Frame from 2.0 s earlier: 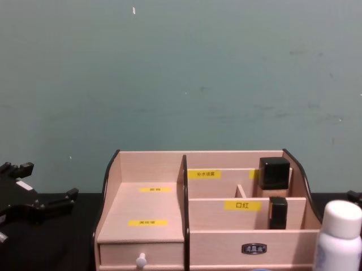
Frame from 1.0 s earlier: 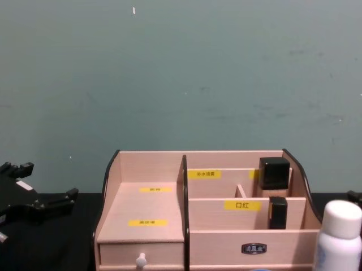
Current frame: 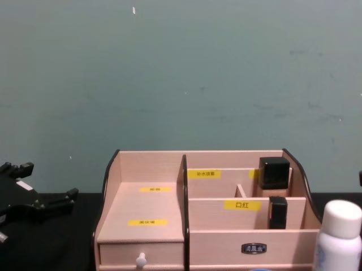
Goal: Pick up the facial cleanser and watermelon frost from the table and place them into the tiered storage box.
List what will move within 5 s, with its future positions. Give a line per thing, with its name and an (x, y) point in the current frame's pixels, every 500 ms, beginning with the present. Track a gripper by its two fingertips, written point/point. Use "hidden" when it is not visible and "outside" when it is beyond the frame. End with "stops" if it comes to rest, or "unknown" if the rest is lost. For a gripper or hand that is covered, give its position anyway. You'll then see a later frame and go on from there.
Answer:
robot's right gripper: outside outside outside (361, 235)/outside (352, 268)/outside outside (325, 268)/outside (316, 261)/(353, 235) (306, 260)/(344, 235) (303, 260)/(341, 235) (307, 257)/(337, 237)

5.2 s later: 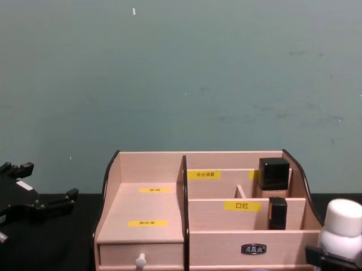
white spray bottle: (337, 266) (334, 256) (331, 246) (295, 205) (257, 161) (239, 140) (230, 133) (224, 135) (221, 141) (220, 155) (219, 169)
cream jar with blue lid: (259, 270) (259, 270) (259, 270) (252, 270) stops
robot's right gripper: (311, 254)/(334, 239) (311, 254)/(333, 238) (309, 235)/(331, 221) (264, 189)/(286, 175) (230, 146)/(252, 135) (215, 122)/(238, 113) (208, 122)/(230, 114) (203, 122)/(224, 114) (201, 130)/(222, 121) (199, 144)/(220, 135) (200, 160)/(220, 151)

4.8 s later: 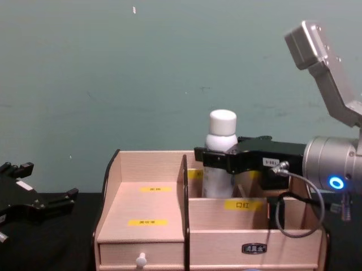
white spray bottle: (219, 164) (219, 176) (219, 179) (216, 180) stops
robot's right gripper: (199, 153)/(220, 144) (200, 166)/(220, 156) (200, 166)/(221, 157) (194, 169)/(228, 153) (201, 149)/(235, 134) (218, 140)/(254, 122) (242, 173)/(283, 147) (269, 242)/(316, 212) outside/(317, 263) outside outside

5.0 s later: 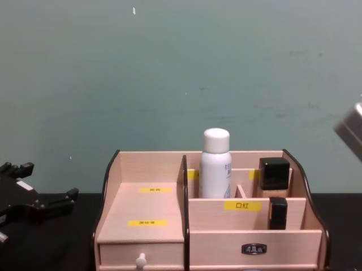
cream jar with blue lid: (251, 270) (251, 270) (251, 270) (251, 270) (251, 270) (251, 270) (249, 270) (246, 270) (219, 249) (187, 222) (164, 201)
robot's right gripper: outside outside outside outside outside outside outside outside outside/(256, 249) (179, 224)/(212, 196) (146, 193)/(179, 169)

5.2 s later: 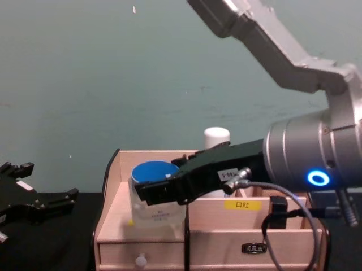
robot's right gripper: (145, 190)/(176, 168) (142, 186)/(172, 167) (143, 187)/(172, 169) (144, 189)/(173, 170) (142, 190)/(176, 169) (139, 187)/(180, 162) (148, 141)/(193, 116) (240, 101)/(291, 80) (318, 132)/outside (324, 179)/outside (323, 189)/outside

